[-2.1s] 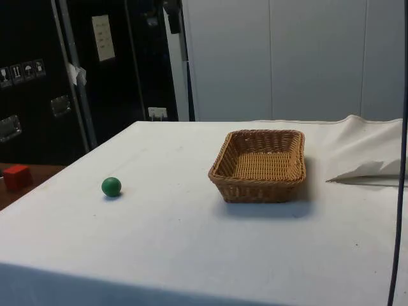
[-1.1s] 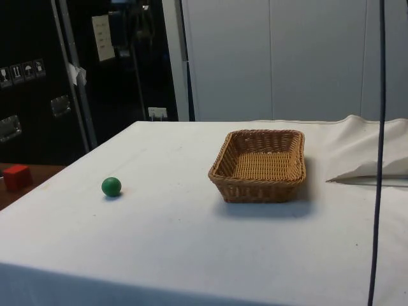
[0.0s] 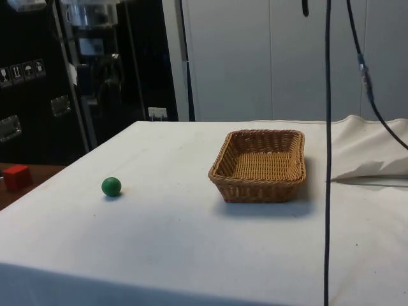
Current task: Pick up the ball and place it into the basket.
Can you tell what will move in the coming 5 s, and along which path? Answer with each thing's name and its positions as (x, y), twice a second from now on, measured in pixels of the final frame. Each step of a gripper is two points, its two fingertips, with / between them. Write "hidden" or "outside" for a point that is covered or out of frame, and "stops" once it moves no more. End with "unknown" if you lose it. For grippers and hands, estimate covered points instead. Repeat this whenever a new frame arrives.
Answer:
green ball: (112, 187) (112, 187) (112, 187) (111, 187) (111, 187) (113, 187) (113, 186) (112, 184) (114, 171) (120, 150) (128, 130)
black robot gripper: (96, 117)/(115, 104) (93, 141)/(113, 127) (92, 167)/(111, 152) (92, 187)/(112, 171) (95, 196)/(113, 179) (97, 198)/(113, 180) (103, 200)/(117, 183) (110, 196)/(115, 188) (112, 183)/(117, 176) (117, 163)/(123, 155) (125, 143)/(131, 137)

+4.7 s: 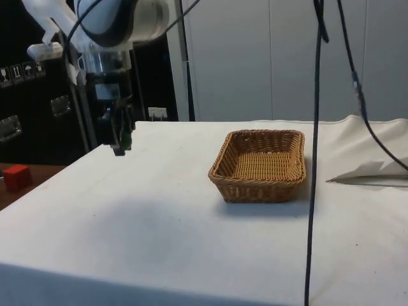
green ball: (122, 142) (131, 123) (142, 106) (160, 109) (176, 113) (189, 119) (203, 123) (221, 127) (241, 137) (249, 148) (251, 150)
black robot gripper: (120, 154)/(126, 147) (128, 136)/(134, 130) (138, 119)/(145, 113) (157, 122)/(163, 116) (174, 127)/(179, 120) (187, 133)/(192, 126) (202, 137)/(205, 130) (219, 140)/(223, 134) (239, 151)/(242, 143) (248, 161)/(250, 154) (249, 163)/(251, 156)

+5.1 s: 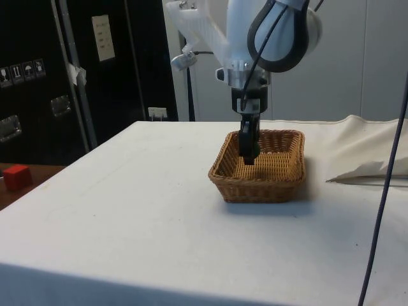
green ball: (251, 150) (251, 150) (251, 150) (251, 150) (246, 156) (241, 163) (238, 167) stops
black robot gripper: (249, 163)/(251, 156) (249, 163)/(251, 156) (249, 163)/(251, 156) (249, 163)/(251, 156) (245, 158)/(249, 148) (240, 152)/(248, 140) (233, 142)/(242, 129) (219, 126)/(231, 115) (204, 113)/(217, 102) (191, 100)/(206, 89) (188, 80)/(204, 71)

